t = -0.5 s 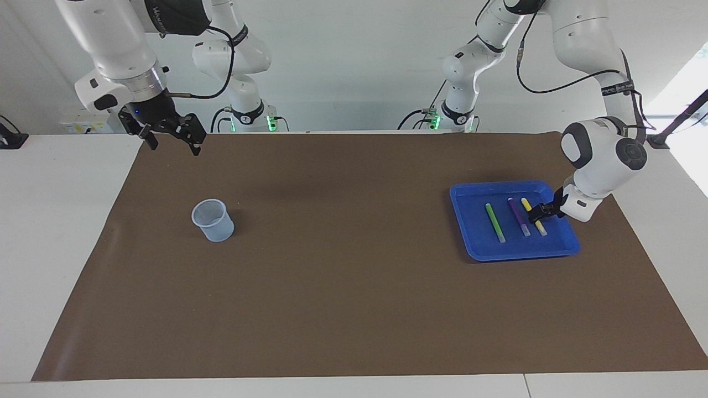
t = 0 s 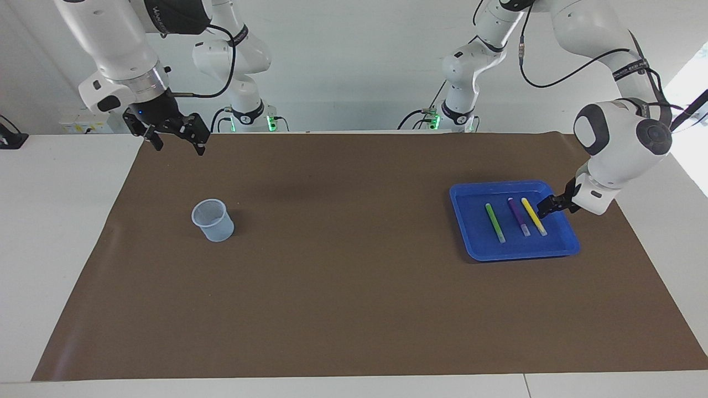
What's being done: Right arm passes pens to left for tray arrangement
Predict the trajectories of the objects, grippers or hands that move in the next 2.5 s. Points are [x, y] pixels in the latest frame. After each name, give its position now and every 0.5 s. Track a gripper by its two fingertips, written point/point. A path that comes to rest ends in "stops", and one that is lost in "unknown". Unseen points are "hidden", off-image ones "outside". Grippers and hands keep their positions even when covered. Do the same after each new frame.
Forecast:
robot's left gripper: [544, 216]/[573, 210] [533, 200]/[565, 195] [518, 185]/[549, 179] [515, 145]/[549, 141] [520, 152]/[552, 147] [517, 152]/[550, 147]

